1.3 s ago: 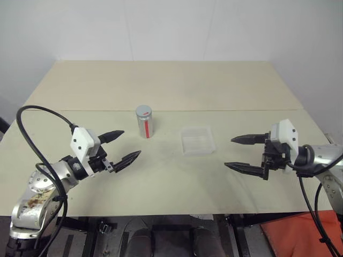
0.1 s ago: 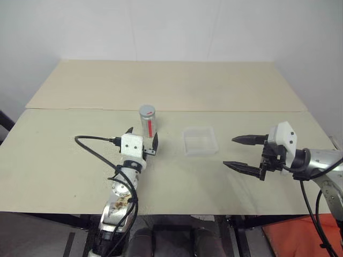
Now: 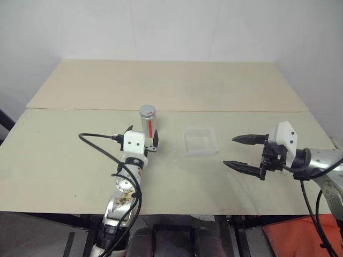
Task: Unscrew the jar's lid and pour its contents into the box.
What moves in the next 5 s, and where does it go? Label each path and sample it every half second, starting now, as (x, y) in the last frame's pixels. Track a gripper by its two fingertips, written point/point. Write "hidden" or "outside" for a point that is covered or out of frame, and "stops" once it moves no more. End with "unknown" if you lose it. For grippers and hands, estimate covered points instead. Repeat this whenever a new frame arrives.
silver jar with red stripe: (148, 123) (148, 123) (148, 123) (148, 123) (148, 123) (148, 123) (148, 123) (150, 122) (149, 109) (144, 134) (153, 145)
grey lid with red mark: (147, 111) (147, 111) (147, 111) (147, 111) (147, 111) (147, 111) (147, 111) (148, 110) (148, 96) (144, 122) (154, 134)
left gripper: (132, 125)/(156, 129) (135, 123)/(159, 126) (137, 121)/(161, 124) (140, 119)/(164, 121) (136, 121)/(161, 122) (135, 115)/(161, 117) (136, 116)/(161, 118) (141, 115)/(158, 116) (139, 102)/(156, 104) (145, 125)/(153, 134) (158, 136)/(162, 150)
right gripper: (232, 139)/(223, 162) (232, 138)/(224, 162) (233, 137)/(225, 162) (234, 136)/(226, 162) (234, 136)/(226, 162) (234, 135)/(226, 161) (235, 135)/(226, 162) (235, 135)/(226, 161) (232, 134)/(222, 160) (216, 130)/(207, 157) (191, 125)/(182, 154)

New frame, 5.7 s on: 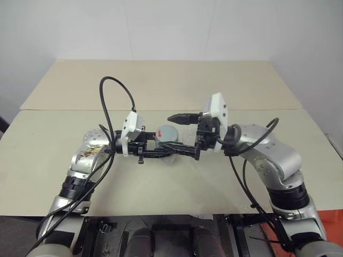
silver jar with red stripe: (167, 146) (164, 150) (161, 155) (158, 156) (160, 151) (161, 148) (160, 149) (155, 150) (153, 150) (160, 145) (160, 145)
grey lid with red mark: (167, 134) (165, 139) (162, 144) (159, 145) (160, 141) (160, 137) (159, 138) (155, 139) (152, 139) (160, 133) (159, 133)
left gripper: (171, 137)/(175, 153) (169, 141)/(173, 157) (167, 146)/(169, 163) (164, 147)/(167, 163) (166, 142)/(169, 158) (166, 139)/(170, 154) (164, 140)/(168, 155) (160, 141)/(163, 156) (158, 141)/(163, 156) (163, 135)/(169, 150) (163, 135)/(168, 150)
right gripper: (167, 119)/(158, 143) (160, 126)/(157, 149) (152, 135)/(158, 156) (149, 134)/(154, 156) (152, 122)/(146, 146) (154, 115)/(139, 138) (156, 119)/(142, 142) (161, 124)/(148, 147) (196, 117)/(180, 133) (171, 118)/(157, 141) (160, 114)/(145, 137)

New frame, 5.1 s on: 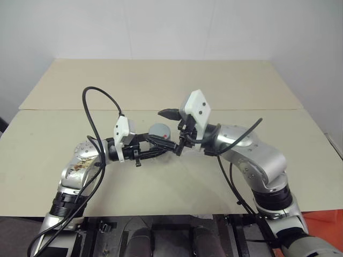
grey lid with red mark: (159, 133) (158, 133) (156, 134) (154, 134) (161, 130) (161, 129) (158, 129) (157, 128) (161, 126) (161, 126) (163, 120)
left gripper: (163, 135)/(168, 150) (162, 135)/(167, 150) (161, 136)/(166, 150) (159, 136)/(164, 150) (165, 133)/(170, 147) (165, 132)/(170, 147) (163, 131)/(168, 145) stops
right gripper: (158, 114)/(143, 136) (168, 113)/(153, 134) (180, 113)/(164, 132) (192, 112)/(176, 129) (163, 115)/(148, 138) (161, 112)/(146, 134) (174, 112)/(160, 133) (182, 109)/(169, 131) (165, 109)/(151, 132) (162, 114)/(150, 134) (162, 113)/(154, 128)

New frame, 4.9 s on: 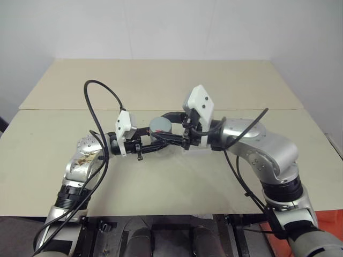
silver jar with red stripe: (161, 138) (155, 146) (155, 138) (164, 118) (173, 99) (187, 98) (196, 107) (183, 86) (160, 89) (190, 81) (203, 102)
grey lid with red mark: (160, 126) (176, 99) (235, 134) (235, 142) (235, 150) stops
left gripper: (164, 128)/(169, 143) (160, 137)/(165, 149) (159, 128)/(165, 141) (168, 110)/(172, 116) (178, 92)/(180, 91) (193, 100)/(198, 94) (203, 110)/(207, 108) (182, 73)/(190, 85) (155, 85)/(167, 88) (195, 81)/(199, 72) (207, 101)/(212, 102)
right gripper: (158, 118)/(151, 134) (176, 90)/(165, 105) (236, 129)/(225, 136) (237, 131)/(223, 142) (238, 132)/(222, 147) (238, 130)/(221, 146) (239, 127)/(220, 142) (239, 126)/(220, 141) (240, 124)/(221, 139) (239, 122)/(220, 137) (241, 120)/(221, 135)

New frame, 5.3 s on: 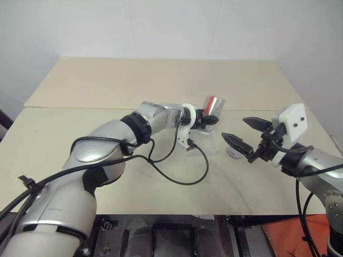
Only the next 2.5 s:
silver jar with red stripe: (211, 115) (193, 100) (166, 99) (152, 114) (150, 124) (150, 124)
left gripper: (214, 113)/(219, 119) (198, 101)/(202, 98) (165, 96)/(175, 95) (147, 108)/(160, 112) (142, 118)/(161, 123) (138, 120)/(161, 128)
right gripper: (242, 119)/(221, 134) (240, 120)/(220, 133) (237, 118)/(218, 131) (234, 117)/(216, 131) (232, 118)/(214, 131) (232, 119)/(214, 133)

